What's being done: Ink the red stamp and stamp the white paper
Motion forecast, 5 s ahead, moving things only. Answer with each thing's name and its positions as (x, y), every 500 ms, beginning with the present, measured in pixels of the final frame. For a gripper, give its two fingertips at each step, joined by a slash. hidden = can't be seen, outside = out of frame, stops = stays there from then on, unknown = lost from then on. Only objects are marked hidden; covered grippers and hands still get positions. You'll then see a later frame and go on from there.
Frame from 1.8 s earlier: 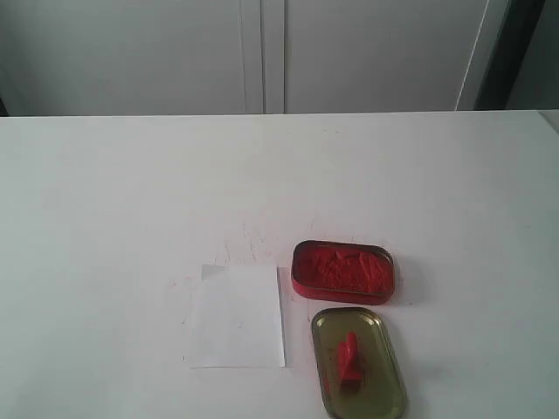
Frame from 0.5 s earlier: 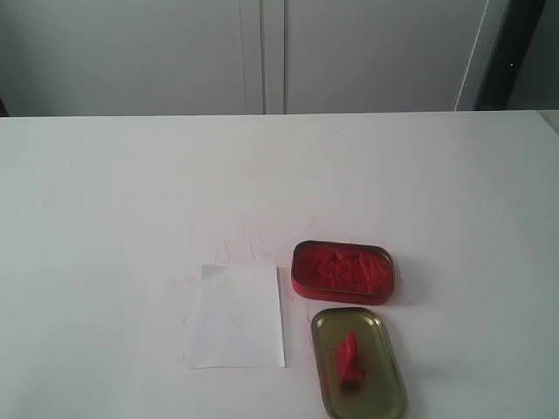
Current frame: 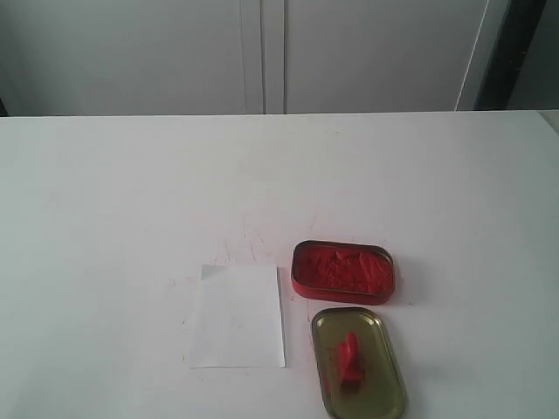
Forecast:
robot's right gripper: outside outside outside outside outside outside outside outside outside outside (544, 272)/(544, 272)

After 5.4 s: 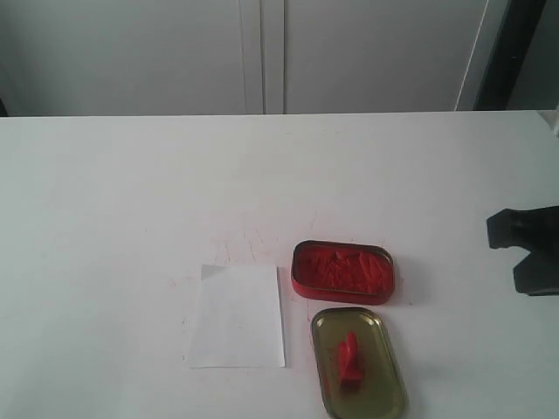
red stamp: (350, 361) (350, 361) (350, 361) (350, 361) (350, 361) (350, 361) (350, 361) (350, 361) (350, 357) (356, 330) (358, 270)
robot's right gripper: (524, 286)/(524, 286) (446, 287)/(446, 287) (381, 338)/(381, 338) (348, 344)/(349, 344) (338, 347)/(369, 346) (337, 348)/(368, 346) (333, 354)/(363, 352) (332, 362)/(362, 361) (344, 365)/(355, 365) (351, 335)/(364, 335) (344, 280)/(356, 278)

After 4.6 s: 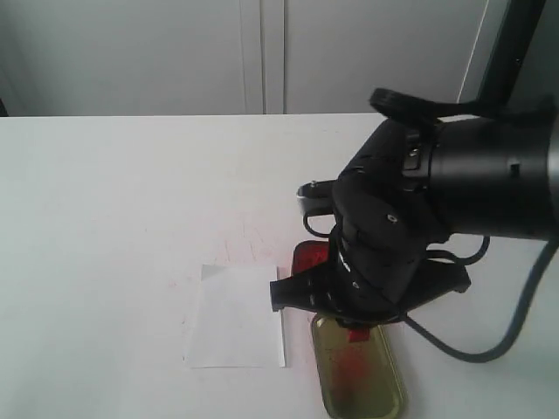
red stamp: (358, 319) (358, 258) (337, 234) (332, 248) (334, 258) (335, 263) (334, 259) (332, 249) (333, 243) (335, 237) (336, 237)
red ink paste tin: (342, 272) (342, 272) (342, 272) (342, 272) (342, 272) (342, 272) (342, 269) (339, 262) (340, 258) (340, 256) (339, 263)
robot's right gripper: (352, 320)/(365, 319) (349, 265)/(360, 262) (334, 232)/(344, 229) (329, 260)/(338, 257) (335, 257)/(344, 254) (333, 277)/(341, 275) (332, 276)/(341, 274) (329, 261)/(338, 259) (329, 251)/(338, 249) (332, 243)/(341, 241) (332, 244)/(341, 242)

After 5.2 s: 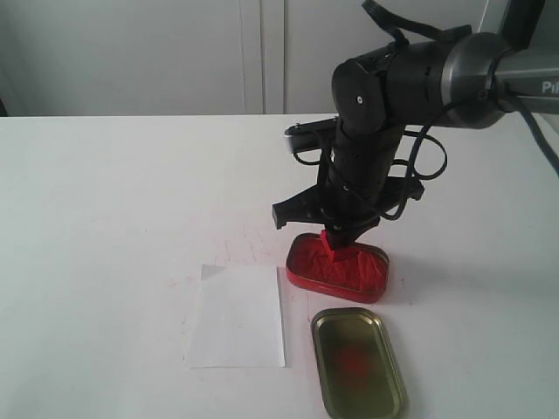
red stamp: (336, 238) (336, 238) (318, 254) (278, 279) (238, 305) (237, 303) (237, 303) (237, 307) stops
robot's right gripper: (332, 244)/(341, 242) (332, 244)/(341, 242) (312, 259)/(321, 257) (261, 290)/(271, 286) (233, 310)/(243, 306) (228, 310)/(238, 306) (235, 306)/(244, 302) (241, 328)/(249, 324) stops

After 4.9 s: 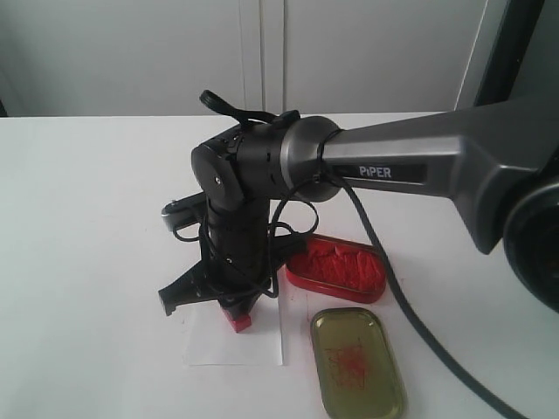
red stamp: (238, 309) (238, 309) (238, 309) (239, 303) (237, 296) (234, 289) (263, 284) (308, 272) (343, 276) (375, 285) (408, 304)
robot's right gripper: (241, 331)/(250, 326) (240, 325)/(249, 321) (237, 317)/(247, 312) (237, 309)/(246, 304) (234, 300)/(243, 295) (232, 295)/(242, 291) (258, 290)/(268, 286) (306, 276)/(315, 274) (334, 273)/(344, 273) (367, 287)/(375, 289) (404, 313)/(412, 317)

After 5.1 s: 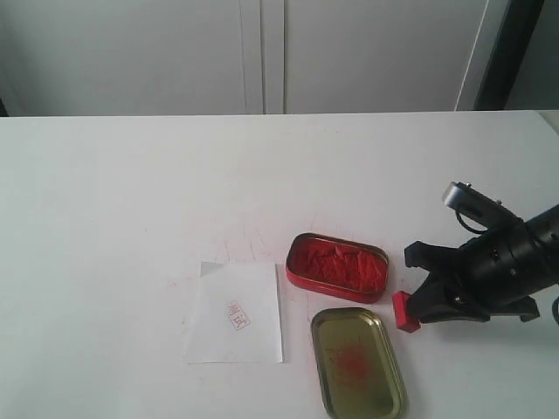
robot's right gripper: (405, 311)/(413, 315) (399, 304)/(406, 309) (392, 307)/(399, 312) (389, 298)/(421, 321) (431, 266)/(450, 274) (459, 266)/(459, 266) (485, 262)/(485, 262) (517, 247)/(518, 247) (549, 243)/(549, 243) outside outside

